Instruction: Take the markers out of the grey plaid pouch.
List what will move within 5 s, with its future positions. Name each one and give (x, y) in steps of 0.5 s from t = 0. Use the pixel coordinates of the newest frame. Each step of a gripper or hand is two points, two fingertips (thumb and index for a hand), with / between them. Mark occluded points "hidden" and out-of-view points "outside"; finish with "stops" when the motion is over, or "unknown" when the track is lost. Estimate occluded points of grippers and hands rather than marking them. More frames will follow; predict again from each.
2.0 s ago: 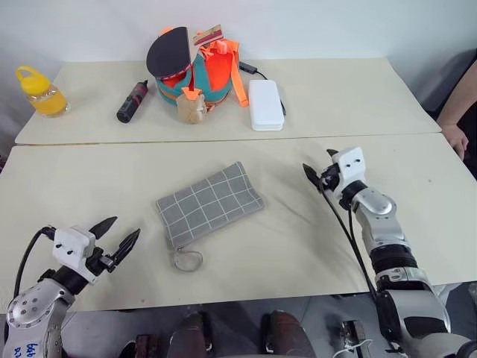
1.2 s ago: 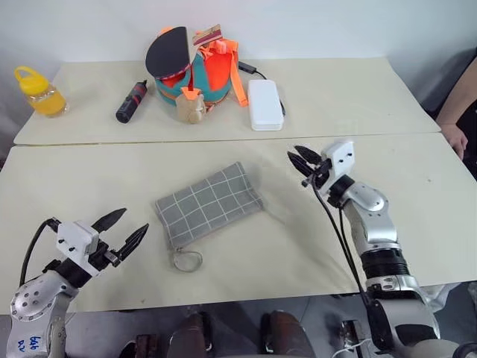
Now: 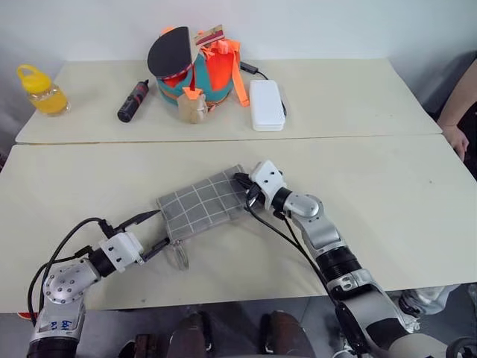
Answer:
grey plaid pouch: (208, 203) (206, 198) (220, 192) (237, 185) (247, 182) (235, 184) (224, 187) (221, 186) (227, 183) (232, 183) (240, 184)
left gripper: (160, 210)/(170, 239) (169, 213)/(165, 222) (183, 207)/(180, 215) (200, 200)/(198, 207) (211, 196)/(209, 202) (196, 198)/(194, 204) (181, 200)/(178, 207) (180, 198)/(177, 205) (183, 195)/(182, 203) (193, 193)/(192, 200) (205, 191)/(204, 198)
right gripper: (233, 177)/(235, 173) (236, 176)/(238, 173) (231, 195)/(235, 187) (225, 219)/(231, 204) (227, 221)/(234, 207) (250, 210)/(254, 200) (273, 198)/(274, 194) (274, 196)/(279, 183) (248, 197)/(250, 193) (242, 196)/(245, 190) (237, 197)/(241, 186)
human hand: (467, 150)/(464, 161) (466, 149)/(463, 160) (469, 151)/(467, 163) (474, 154)/(471, 166) outside outside (476, 154)/(473, 166) (475, 153)/(472, 165) (476, 155)/(474, 167) (472, 152)/(469, 164) (471, 151)/(468, 163)

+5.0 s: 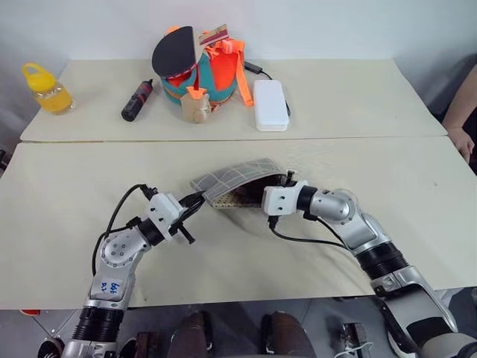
grey plaid pouch: (240, 184) (248, 184) (256, 183) (272, 190) (284, 194) (280, 193) (259, 182) (258, 184) (258, 182) (260, 182) (263, 184)
black marker with red cap: hidden hidden hidden hidden hidden hidden (273, 177) (304, 149) (320, 163) stops
left gripper: (205, 191)/(204, 198) (212, 192)/(212, 199) (218, 194)/(221, 199) (235, 200)/(237, 204) (247, 206)/(250, 209) (242, 203)/(244, 206) (217, 190)/(219, 193) (211, 194)/(213, 198) (210, 195)/(213, 199) (212, 197)/(215, 201) (214, 199)/(217, 202)
right gripper: (237, 197)/(241, 186) (243, 195)/(246, 185) (249, 193)/(250, 183) (254, 196)/(254, 188) (258, 201)/(256, 193) (256, 200)/(254, 193) (271, 187)/(269, 177) (303, 153)/(303, 146) (319, 166)/(320, 160) (322, 177)/(324, 161) (314, 180)/(315, 160)

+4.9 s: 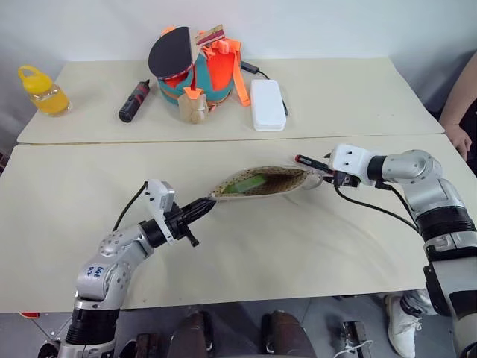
grey plaid pouch: (262, 183) (266, 188) (273, 187) (271, 189) (266, 189) (277, 192) (283, 202) (281, 206) (282, 209) (282, 210) (278, 194)
green highlighter: (244, 185) (249, 190) hidden hidden hidden hidden hidden hidden hidden hidden (274, 183)
left gripper: (214, 198)/(216, 201) (217, 202)/(219, 207) (230, 205)/(232, 209) (233, 208)/(235, 211) (227, 207)/(229, 211) (237, 211)/(238, 215) (242, 214)/(243, 220) (242, 214)/(242, 220) (242, 215)/(242, 221) (242, 216)/(243, 222) (233, 200)/(235, 204)
right gripper: (322, 179)/(323, 157) (283, 182)/(282, 171) (260, 190)/(258, 183) (254, 197)/(251, 189) (245, 198)/(243, 190) (255, 199)/(253, 192) (261, 205)/(259, 197) (257, 210)/(255, 201) (257, 213)/(255, 204) (258, 213)/(255, 206) (275, 194)/(271, 182)

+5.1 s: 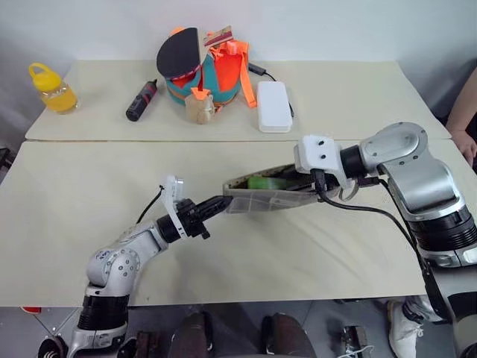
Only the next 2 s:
grey plaid pouch: (277, 189) (224, 163) (192, 148) (208, 169) (209, 172)
green highlighter: (274, 183) (289, 187) (305, 195) (297, 196) (297, 195)
left gripper: (231, 196)/(233, 199) (181, 170)/(185, 174) (151, 160)/(155, 166) (157, 177)/(180, 199) (128, 197)/(157, 211)
right gripper: (279, 189)/(274, 176) (290, 194)/(290, 180) (304, 202)/(306, 189) (288, 202)/(297, 172) (303, 207)/(322, 183)

